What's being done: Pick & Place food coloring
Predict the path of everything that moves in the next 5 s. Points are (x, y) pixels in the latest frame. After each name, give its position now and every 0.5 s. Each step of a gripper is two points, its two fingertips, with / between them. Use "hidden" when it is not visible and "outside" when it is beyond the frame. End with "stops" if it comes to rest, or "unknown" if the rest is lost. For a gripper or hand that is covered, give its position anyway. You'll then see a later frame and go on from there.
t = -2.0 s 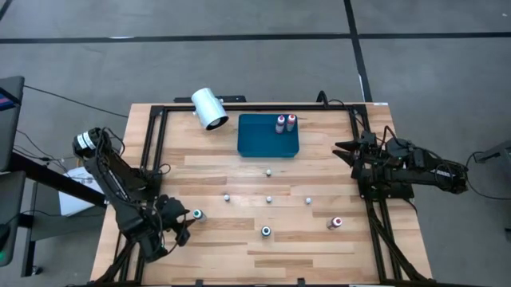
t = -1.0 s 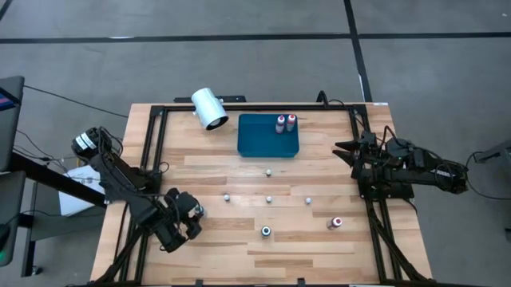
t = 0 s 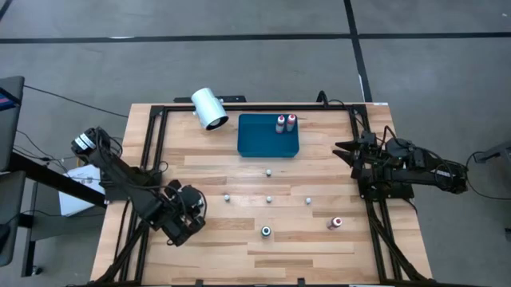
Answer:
green food coloring bottle: (198, 207) (208, 180) (228, 149) (238, 137) (249, 124) (254, 117) (252, 118) (251, 119) (250, 120) stops
robot's left gripper: (200, 197)/(203, 202) (208, 168)/(212, 173) (230, 143)/(234, 148) (247, 132)/(250, 137) (257, 113)/(260, 117) (255, 112)/(258, 116) (252, 113)/(254, 117) (250, 115)/(253, 119) (254, 115)/(256, 119) (249, 118)/(252, 123) (250, 117)/(253, 122)

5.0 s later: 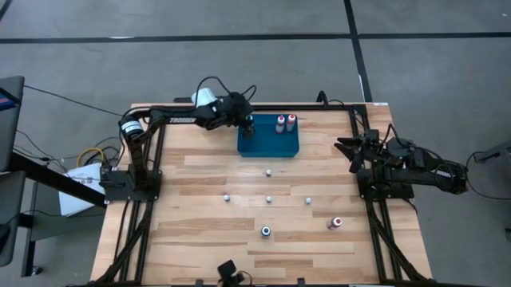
robot's left gripper: (250, 117)/(253, 122) (248, 117)/(251, 122) (249, 118)/(252, 123) (247, 116)/(250, 121) (247, 116)/(251, 121) (248, 116)/(252, 124) (248, 105)/(255, 115) (247, 107)/(253, 117) (234, 133)/(240, 144) (220, 158)/(227, 168) (216, 169)/(223, 178)
robot's right gripper: (335, 144)/(337, 140) (335, 144)/(337, 140) (335, 144)/(337, 140) (335, 144)/(337, 140) (335, 144)/(337, 140) (334, 145)/(337, 140) (334, 145)/(337, 140) (333, 154)/(333, 149) (339, 163)/(337, 159) (335, 181)/(332, 176) (345, 206)/(343, 201)

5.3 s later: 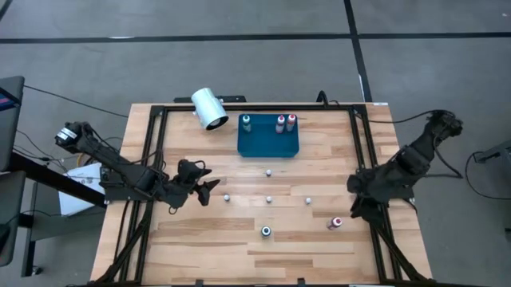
robot's left gripper: (212, 170)/(220, 180) (211, 174)/(218, 184) (212, 174)/(218, 185) (215, 169)/(220, 181) (205, 166)/(208, 178) (198, 165)/(200, 176) (194, 163)/(197, 175) (193, 161)/(196, 172) (193, 161)/(196, 172) (196, 169)/(196, 181) (195, 166)/(197, 179)
robot's right gripper: (353, 217)/(352, 212) (351, 228)/(352, 223) (355, 231)/(356, 225) (354, 226)/(357, 216) (351, 227)/(354, 217) (339, 229)/(345, 218) (332, 228)/(338, 217) (334, 228)/(340, 219) (335, 226)/(338, 221) stops

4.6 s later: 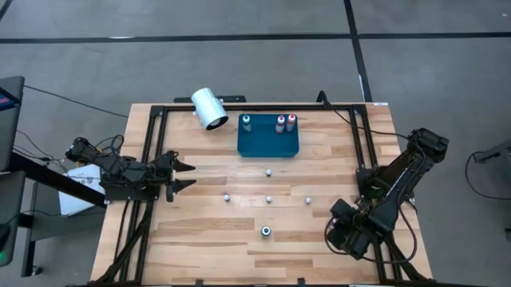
red food coloring bottle: (335, 223) (334, 222) (333, 221) (324, 195) (308, 157) (287, 129) (273, 120) (267, 123) hidden hidden hidden
robot's left gripper: (196, 168)/(196, 180) (195, 166)/(197, 178) (196, 167)/(196, 180) (196, 167)/(196, 180) (196, 167)/(196, 179) (196, 159)/(198, 170) (196, 156)/(199, 168) stops
robot's right gripper: (336, 224)/(339, 220) (335, 223)/(339, 219) (333, 220)/(337, 217) (329, 205)/(333, 201) (311, 158)/(315, 153) (292, 129)/(294, 123) (275, 123)/(277, 118) (269, 123)/(270, 118) (268, 126)/(269, 121) (272, 125)/(273, 120) (272, 126)/(273, 120)

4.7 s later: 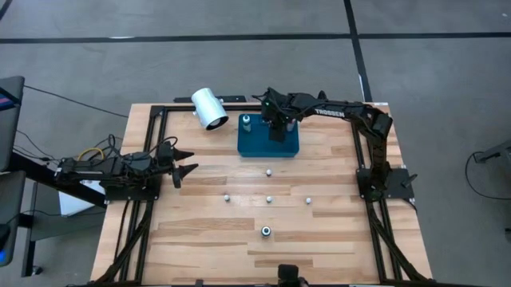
robot's right gripper: (273, 124)/(274, 120) (271, 127)/(273, 119) (271, 127)/(273, 118) (272, 127)/(274, 116) (274, 121)/(276, 109) (283, 126)/(284, 114) (278, 147)/(279, 133) (277, 191)/(276, 176) (283, 221)/(282, 206) (274, 236)/(273, 221) (271, 238)/(270, 223)

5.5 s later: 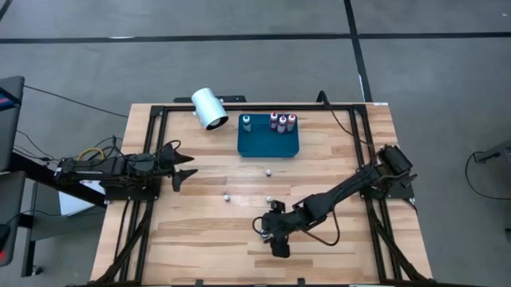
blue food coloring bottle: (266, 232) (265, 231) (265, 230) (266, 221) (266, 187) (268, 146) (268, 115) (259, 115) (259, 118) hidden hidden
robot's right gripper: (265, 241)/(264, 227) (261, 237)/(261, 224) (261, 233)/(260, 227) (261, 225)/(260, 219) (260, 195)/(260, 189) (269, 139)/(270, 133) (265, 112)/(268, 107) (254, 112)/(257, 107) stops

